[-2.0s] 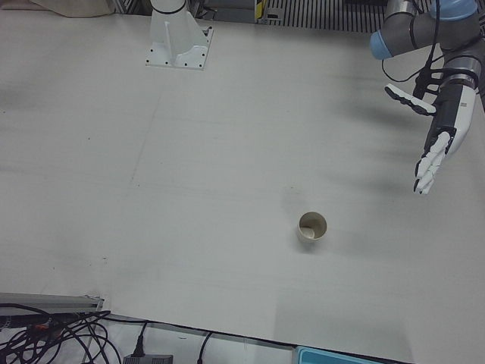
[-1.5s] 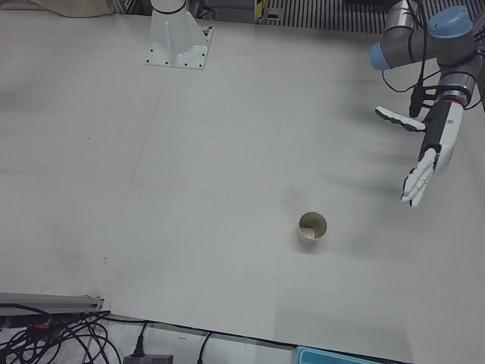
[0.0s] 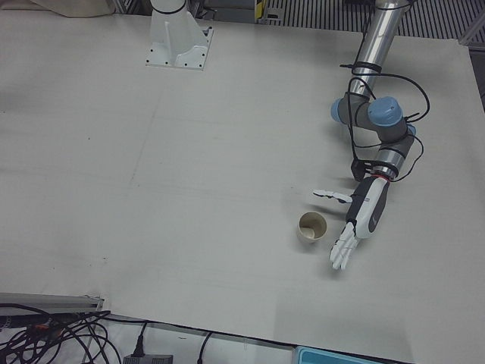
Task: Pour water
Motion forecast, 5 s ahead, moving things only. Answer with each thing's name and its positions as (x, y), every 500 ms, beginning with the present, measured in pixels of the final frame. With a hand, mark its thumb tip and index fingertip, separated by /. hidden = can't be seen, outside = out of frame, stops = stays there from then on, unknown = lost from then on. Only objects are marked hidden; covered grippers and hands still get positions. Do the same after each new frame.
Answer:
beige cup: (311, 227) (309, 227) (306, 226) (304, 226) (301, 226) (301, 226) (302, 226) (303, 225) (294, 219) (279, 208) (280, 199)
right robot hand: (314, 193)/(332, 259) (305, 192)/(321, 259) (296, 191)/(311, 259) (291, 193)/(306, 261) (289, 196)/(303, 264) (287, 201)/(301, 261) (288, 208)/(299, 253) (288, 214)/(297, 244) (277, 211)/(285, 234) (259, 198)/(267, 225) (257, 189)/(266, 217)

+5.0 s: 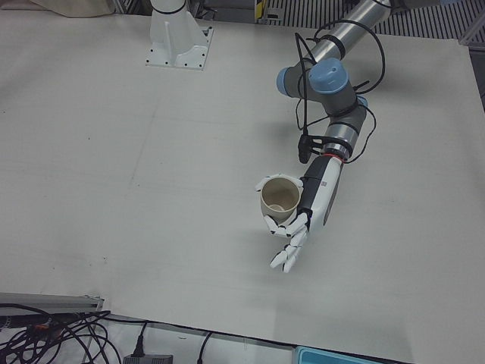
beige cup: (280, 199) (290, 199) (298, 199) (306, 200) (308, 200) (307, 198) (290, 197) (242, 196) (195, 190) (155, 176) (126, 169)
right robot hand: (257, 189)/(266, 217) (264, 189)/(275, 217) (271, 189)/(284, 218) (278, 190)/(291, 219) (280, 189)/(293, 219) (279, 188)/(292, 217) (266, 185)/(276, 215) (229, 181)/(230, 212) (192, 174)/(185, 206) (155, 162)/(143, 192) (129, 157)/(115, 184)

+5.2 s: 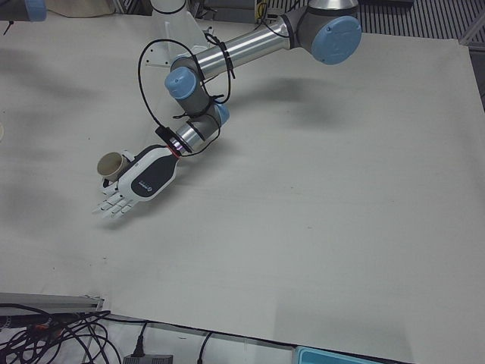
beige cup: (114, 166) (104, 164) (112, 169) (144, 183) (179, 196) (226, 205) (274, 214) (283, 223) (273, 231) (262, 238) (261, 239)
cream white cup: (0, 132) (28, 142) (44, 149) hidden hidden hidden hidden hidden hidden hidden hidden
right robot hand: (117, 155)/(103, 181) (109, 152)/(94, 179) (115, 155)/(102, 183) (141, 167)/(134, 197) (170, 179)/(168, 210) (217, 190)/(215, 219) (264, 200)/(263, 228) (281, 201)/(283, 238) (283, 197)/(289, 249) (285, 192)/(295, 260) (302, 193)/(321, 270)

